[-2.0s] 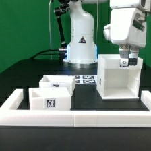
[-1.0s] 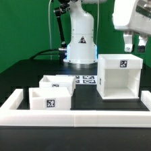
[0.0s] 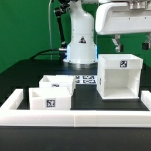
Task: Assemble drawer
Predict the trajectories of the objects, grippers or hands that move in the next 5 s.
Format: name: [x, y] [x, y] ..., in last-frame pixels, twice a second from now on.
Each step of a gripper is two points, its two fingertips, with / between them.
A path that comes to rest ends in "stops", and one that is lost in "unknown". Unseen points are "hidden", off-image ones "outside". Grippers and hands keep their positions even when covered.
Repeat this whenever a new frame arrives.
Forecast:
white drawer housing: [119, 76] [119, 76] [119, 76] [119, 76] [119, 76] [117, 77] [116, 79] [113, 84] [114, 88] [115, 88] [119, 86]
gripper: [122, 51]/[144, 50] [124, 50]/[146, 49] [127, 57]/[148, 55] [126, 62]/[146, 61] [134, 61]/[137, 61] [135, 61]/[136, 61] [133, 63]/[134, 62] [132, 68]/[133, 68] [134, 72]/[136, 72] [136, 71]/[138, 71] [132, 71]/[134, 71]

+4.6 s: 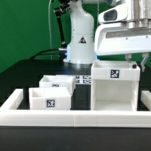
white drawer housing: [115, 88] [120, 86] [124, 85] [127, 87] [130, 89] [132, 90] stops
gripper: [136, 71]/[138, 71] [132, 71]/[133, 71] [136, 70]/[137, 70] [134, 72]/[134, 72] [137, 76]/[138, 76] [140, 78]/[141, 78] [138, 77]/[144, 79] [132, 63]/[150, 64] [125, 60]/[144, 59] [107, 60]/[134, 59] [100, 61]/[128, 57]

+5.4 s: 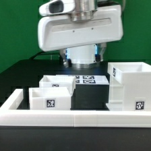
white drawer with knob: [50, 100] [50, 100] [50, 100] [50, 100] [50, 100] [51, 101] [52, 100] [56, 86] [59, 86] [70, 88] [76, 92]
gripper: [68, 67]/[93, 62] [59, 71]/[83, 67] [52, 88]/[74, 84] [53, 98]/[75, 95] [54, 103]/[76, 99] [64, 101]/[67, 101] [67, 100]/[68, 100] [68, 87]/[69, 86] [67, 85]/[68, 84] [69, 86]/[69, 85] [68, 88]/[68, 87]

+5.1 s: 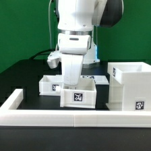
white drawer with knob: [78, 93] [86, 100] [88, 100] [92, 101] [94, 101] [95, 101] [99, 102] [101, 103] stops
gripper: [70, 89]/[71, 89] [79, 96]/[79, 96] [79, 98]/[79, 97] [84, 99]/[84, 98] [85, 99]/[85, 98] [86, 99]/[85, 99] [90, 100]/[90, 100] [90, 102]/[90, 101] [91, 102]/[91, 102] [92, 102]/[92, 102] [90, 102]/[90, 102]

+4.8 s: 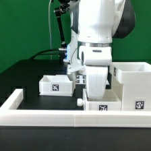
white drawer with knob: [101, 104] [100, 104] [99, 104] [100, 104] [103, 104] [105, 104] [107, 104] stops
gripper: [91, 102]/[91, 102] [89, 102]/[89, 102] [89, 102]/[89, 102] [88, 102]/[88, 102] [90, 102]/[90, 102] [95, 102]/[95, 102] [97, 103]/[97, 102] [97, 103]/[97, 102] [99, 100]/[98, 94] [91, 88]/[90, 81] [76, 90]/[75, 83]

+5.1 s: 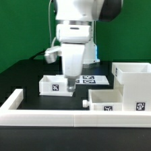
white drawer with knob: [107, 105] [107, 105] [107, 105] [107, 105] [108, 104] [115, 104] [121, 104] [125, 104] [131, 104] stops
gripper: [73, 90]/[72, 83] [60, 100]/[61, 91] [69, 108]/[69, 98] [76, 108]/[76, 98] [85, 109]/[84, 99] [95, 110]/[93, 99] [99, 111]/[97, 99] [109, 112]/[105, 101] [112, 111]/[107, 99] [92, 100]/[91, 90] [84, 85]/[86, 78]

